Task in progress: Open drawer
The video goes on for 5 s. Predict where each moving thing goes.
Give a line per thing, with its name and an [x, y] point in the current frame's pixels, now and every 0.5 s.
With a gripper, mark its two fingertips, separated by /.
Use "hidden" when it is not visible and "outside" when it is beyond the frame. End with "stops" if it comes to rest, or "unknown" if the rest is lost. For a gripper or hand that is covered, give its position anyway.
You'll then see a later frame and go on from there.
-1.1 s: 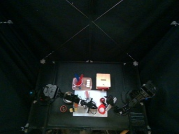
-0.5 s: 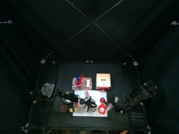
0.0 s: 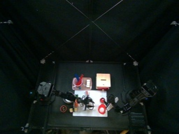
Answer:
left gripper: [95, 103]/[94, 107] [93, 102]/[92, 105] [89, 100]/[88, 104] [93, 93]/[93, 97] [97, 90]/[98, 93] [99, 90]/[101, 92] [101, 91]/[102, 92] [102, 90]/[104, 91] [102, 90]/[104, 90] stops
right gripper: [104, 102]/[105, 101] [104, 102]/[105, 101] [103, 102]/[103, 100] [102, 98]/[102, 94] [104, 91]/[104, 87] [107, 83]/[106, 80] [106, 78]/[106, 77] [105, 77]/[105, 76] [104, 77]/[104, 76] stops

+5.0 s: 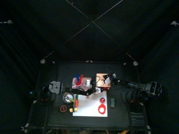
wooden drawer with red front: [103, 84] [103, 84] [103, 85] [103, 86] [103, 88] [103, 90] stops
left gripper: [103, 89]/[105, 89] [103, 89]/[104, 89] [103, 89]/[104, 90] [102, 91]/[103, 91] [102, 93]/[103, 94] [102, 95]/[103, 95] [102, 96]/[104, 98] [101, 97]/[103, 99] [98, 96]/[100, 99] [95, 95]/[97, 98] [92, 94]/[94, 97]
right gripper: [103, 77]/[103, 76] [103, 77]/[103, 76] [103, 77]/[103, 76] [103, 77]/[103, 76] [103, 77]/[103, 76] [103, 77]/[103, 76] [103, 77]/[103, 76] [103, 77]/[103, 76] [102, 80]/[102, 79] [102, 83]/[102, 83] [102, 86]/[102, 86]

